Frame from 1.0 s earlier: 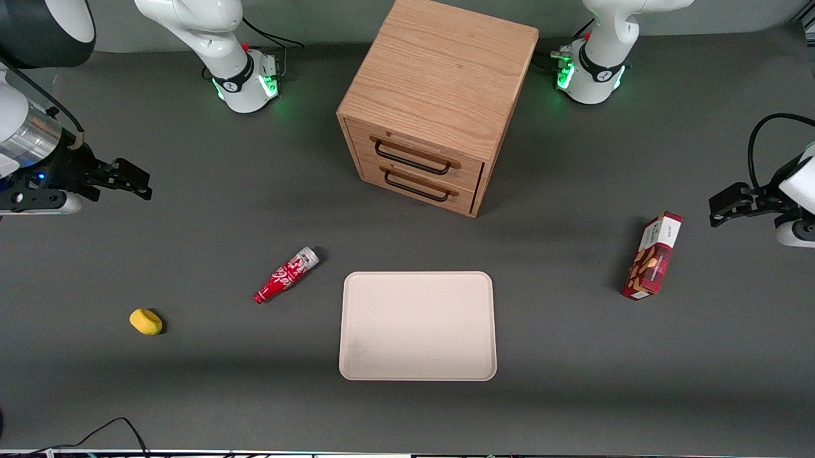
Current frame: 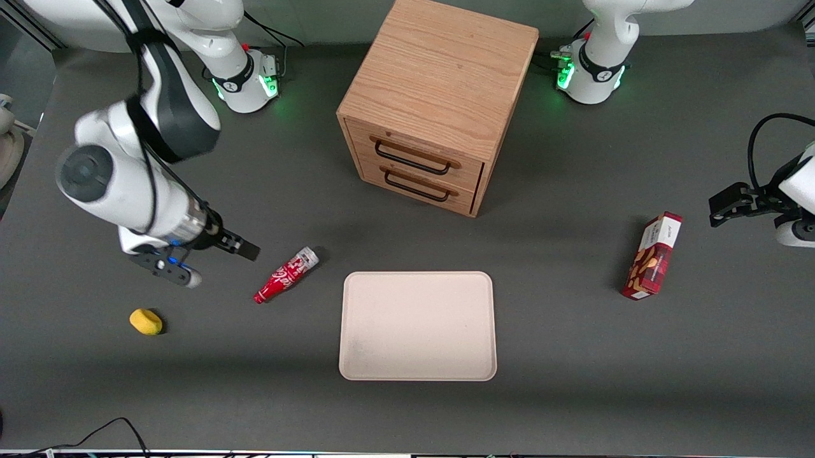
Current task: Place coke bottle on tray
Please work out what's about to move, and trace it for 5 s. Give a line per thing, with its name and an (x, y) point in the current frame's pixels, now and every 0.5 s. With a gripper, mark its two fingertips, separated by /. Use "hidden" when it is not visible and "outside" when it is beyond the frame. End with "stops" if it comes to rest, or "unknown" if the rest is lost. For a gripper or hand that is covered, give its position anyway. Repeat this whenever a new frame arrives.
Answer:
red coke bottle: (287, 275) (287, 275) (287, 275) (286, 277) (286, 281) (276, 294) (285, 314) (342, 327) (358, 323) stops
gripper: (221, 239)/(255, 255) (270, 261)/(294, 285) (281, 265)/(302, 288) (284, 267)/(302, 288) (289, 272)/(301, 285) (272, 288)/(287, 300) (267, 314)/(289, 318) (338, 328)/(360, 324) (355, 321)/(374, 318) (351, 321)/(371, 319) (343, 322)/(376, 318)

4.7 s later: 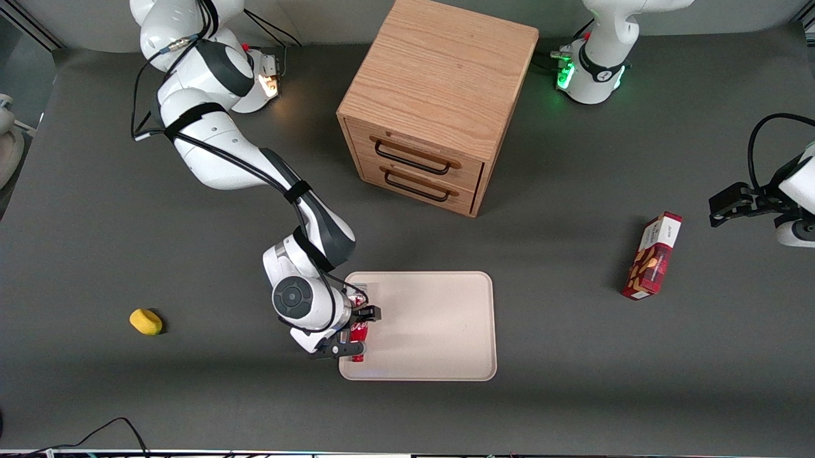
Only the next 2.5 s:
gripper: (346, 322)/(374, 318) (344, 322)/(377, 318) (344, 322)/(377, 318) (326, 328)/(362, 325) (212, 295)/(251, 295) (127, 215)/(171, 216)

